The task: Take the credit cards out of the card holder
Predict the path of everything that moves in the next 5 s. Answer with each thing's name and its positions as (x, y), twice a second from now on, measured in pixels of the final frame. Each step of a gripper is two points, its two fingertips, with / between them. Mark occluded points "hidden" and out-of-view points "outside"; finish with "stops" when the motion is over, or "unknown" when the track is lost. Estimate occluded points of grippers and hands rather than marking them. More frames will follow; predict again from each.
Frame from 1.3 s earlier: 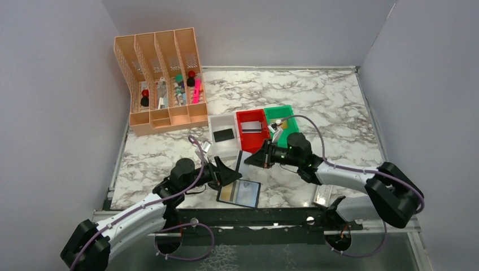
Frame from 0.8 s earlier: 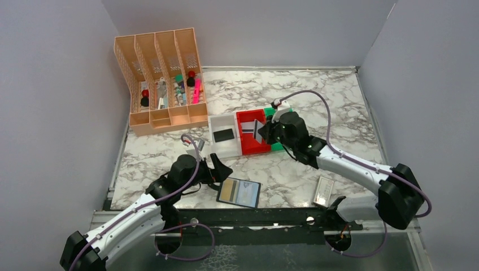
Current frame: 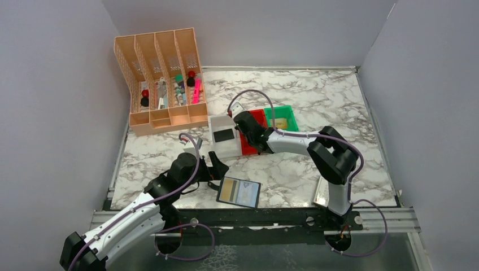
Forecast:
robot's left gripper: (211, 167)/(228, 167) (211, 167)/(228, 166) (216, 176)/(230, 176) (220, 181)/(231, 181) (221, 186)/(230, 186) (225, 190)/(229, 190) (227, 189)/(232, 190) (231, 189)/(231, 189) (231, 189)/(233, 189) (230, 186)/(235, 187) (233, 189)/(233, 189)
robot's right gripper: (253, 125)/(253, 125) (247, 131)/(253, 126) (245, 177)/(250, 174) (236, 191)/(240, 190) (232, 192)/(236, 192) (233, 190)/(236, 191) (236, 188)/(240, 189) stops

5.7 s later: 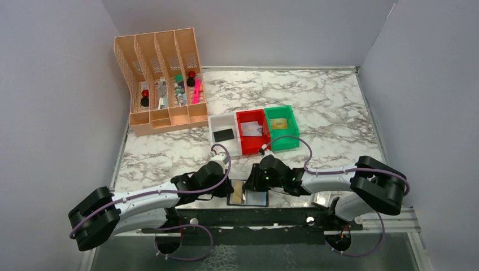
robot's right gripper: (244, 187)/(246, 187) (243, 187)/(247, 187) (244, 188)/(248, 188) (243, 188)/(247, 188) (244, 191)/(246, 191) (242, 195)/(244, 195) (242, 190)/(244, 191) (243, 195)/(245, 195) stops

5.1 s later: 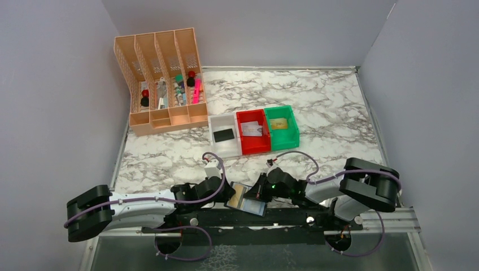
black card holder: (247, 199) (249, 201) (251, 203) (251, 204) (251, 205) (249, 198) (247, 190) (246, 189) (247, 190) (244, 185) (243, 185)
robot's right gripper: (245, 196)/(245, 196) (249, 198)/(249, 198) (253, 199)/(253, 199) (245, 204)/(249, 205) (245, 204)/(249, 206) (247, 206)/(247, 206) (247, 189)/(247, 189) (242, 186)/(243, 186) (240, 189)/(243, 188) (239, 184)/(239, 184) (242, 182)/(242, 182)

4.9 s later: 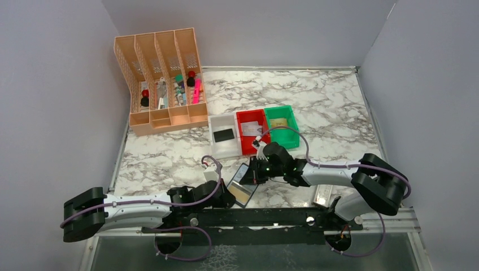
robot's right gripper: (241, 183)/(241, 183) (243, 186)/(246, 185) (244, 193)/(247, 192) (246, 191)/(246, 191) (249, 186)/(249, 186) (249, 186)/(251, 185) (244, 190)/(246, 189) (245, 193)/(247, 192) (246, 191)/(246, 191) (251, 186)/(251, 186) (255, 186)/(255, 186)

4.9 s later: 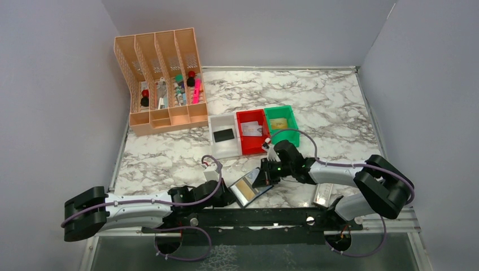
gold credit card: (245, 189) (247, 191) (248, 192) (249, 193) (247, 193) (248, 192) (253, 188) (256, 186) (256, 185) (260, 173) (271, 143)
robot's left gripper: (234, 197)/(234, 197) (245, 183)/(251, 184) (248, 192)/(248, 192) (248, 193)/(248, 193) (242, 197)/(242, 197) (240, 198)/(240, 198) (240, 198)/(240, 198) (240, 198)/(240, 198) (246, 198)/(246, 198) (247, 197)/(247, 197) (228, 179)/(228, 179)
robot's right gripper: (254, 185)/(254, 185) (256, 190)/(256, 190) (255, 191)/(256, 191) (255, 192)/(256, 192) (254, 191)/(254, 191) (253, 192)/(253, 192) (257, 188)/(257, 188) (263, 184)/(263, 184) (258, 187)/(260, 188) (263, 174)/(263, 174) (283, 135)/(283, 135)

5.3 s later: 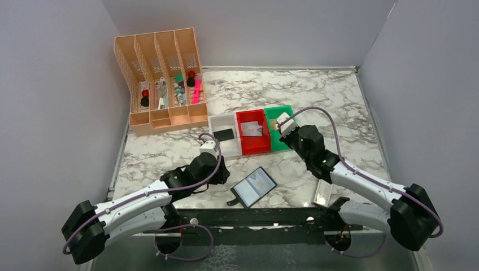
robot's left gripper: (221, 172)/(229, 173) (218, 174)/(230, 176) (218, 174)/(230, 176) (218, 176)/(229, 178) (218, 178)/(229, 179) (218, 181)/(229, 182) (228, 191)/(237, 192) (230, 196)/(236, 197) (231, 193)/(235, 194) (232, 193)/(235, 194) (234, 192)/(237, 193)
robot's right gripper: (286, 128)/(286, 128) (285, 124)/(285, 124) (283, 124)/(283, 123) (282, 126)/(282, 125) (283, 118)/(287, 112) (260, 169)/(267, 164) (262, 184)/(267, 182) (261, 193)/(264, 192) (260, 186)/(266, 184) (260, 187)/(263, 186) (256, 189)/(260, 186)

